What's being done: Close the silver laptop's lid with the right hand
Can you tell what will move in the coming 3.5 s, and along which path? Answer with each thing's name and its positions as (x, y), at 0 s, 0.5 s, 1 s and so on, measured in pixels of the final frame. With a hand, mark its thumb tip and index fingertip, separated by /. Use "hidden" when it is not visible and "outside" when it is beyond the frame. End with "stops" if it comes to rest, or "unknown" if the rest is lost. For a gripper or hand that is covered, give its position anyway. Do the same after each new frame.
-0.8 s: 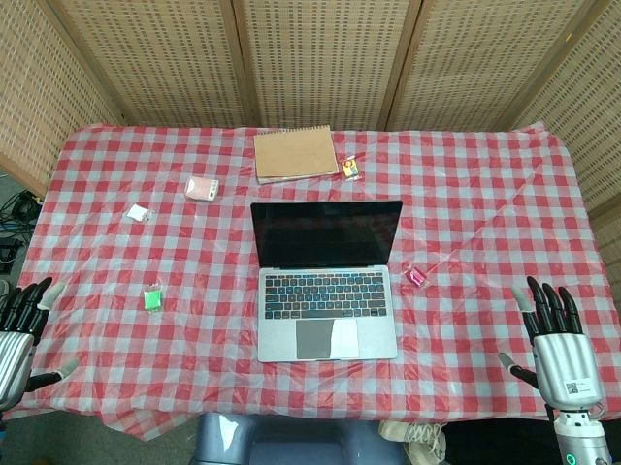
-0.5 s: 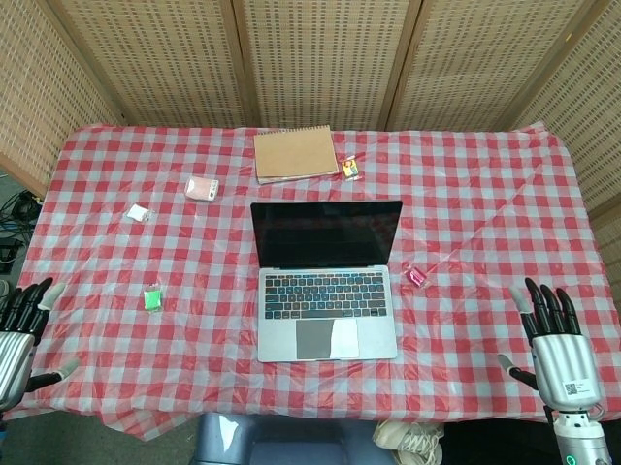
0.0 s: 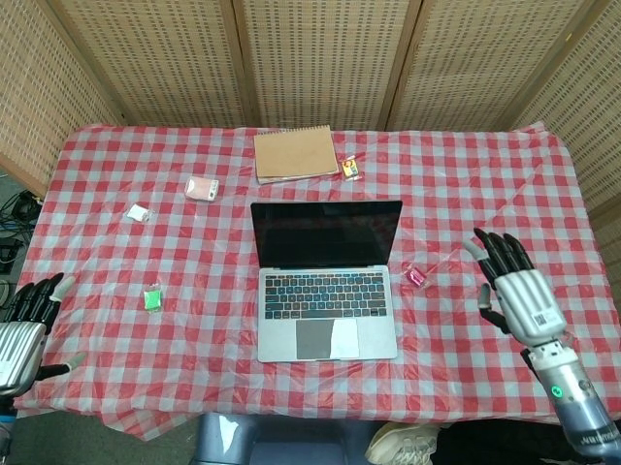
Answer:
silver laptop: (327, 281) (327, 281) (327, 281) (326, 286) (320, 308) (317, 320) (316, 327) (316, 327)
left robot hand: (84, 355)/(73, 278) (78, 343)/(61, 269) (77, 339)/(58, 266) (77, 339)/(61, 265) (79, 340)/(63, 267) (80, 340)/(65, 268) stops
right robot hand: (485, 286)/(465, 242) (403, 219)/(381, 193) (366, 209)/(347, 193) (358, 213)/(343, 207) (353, 242)/(337, 244) (345, 284)/(331, 289) (340, 323)/(329, 329) (347, 335)/(336, 343)

